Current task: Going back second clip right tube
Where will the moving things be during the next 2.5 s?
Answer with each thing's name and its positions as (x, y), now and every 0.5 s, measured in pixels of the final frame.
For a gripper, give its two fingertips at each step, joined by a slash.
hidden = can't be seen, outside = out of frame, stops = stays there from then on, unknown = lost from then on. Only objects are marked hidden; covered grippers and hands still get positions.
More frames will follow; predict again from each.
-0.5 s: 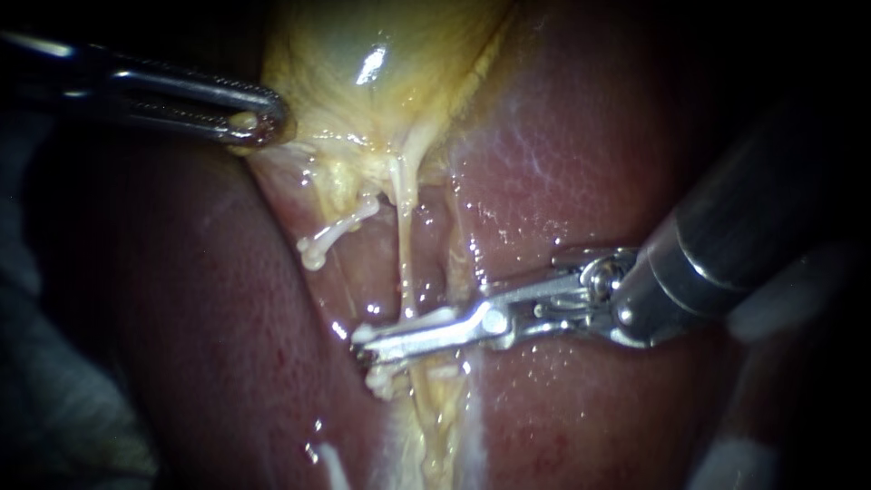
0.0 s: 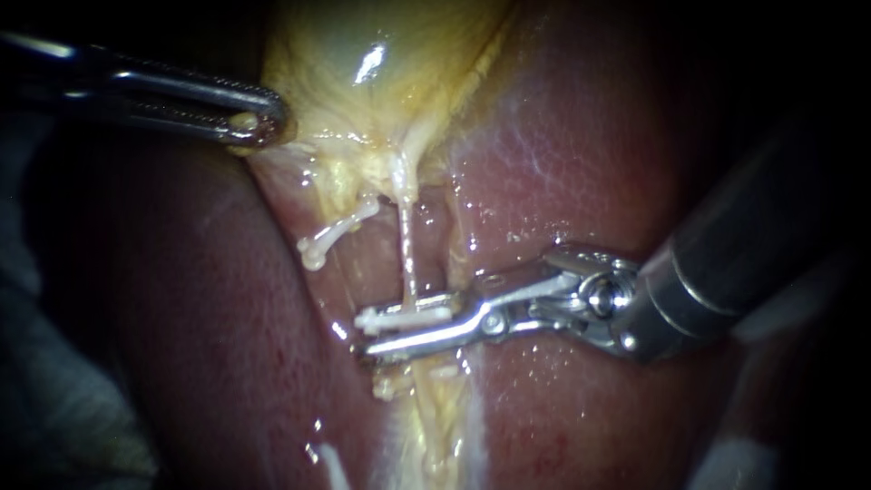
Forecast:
white surgical clip: (404, 318) (423, 304) (415, 314) (415, 320) (416, 321) (435, 327)
yellow-green gallbladder: (384, 79) (384, 79) (384, 79) (384, 79) (384, 79) (410, 87)
thin pale tissue tube: (410, 272) (425, 272) (421, 272) (419, 272) (419, 272) (442, 280)
left gripper: (284, 109)/(275, 135) (284, 110)/(275, 136) (283, 110)/(274, 136) (282, 112)/(272, 139) (283, 112)/(274, 139) (336, 140)/(323, 163)
right gripper: (363, 313)/(358, 353) (376, 290)/(382, 354) (397, 237)/(381, 312) (446, 231)/(446, 317) (529, 227)/(531, 323) (539, 220)/(542, 313)

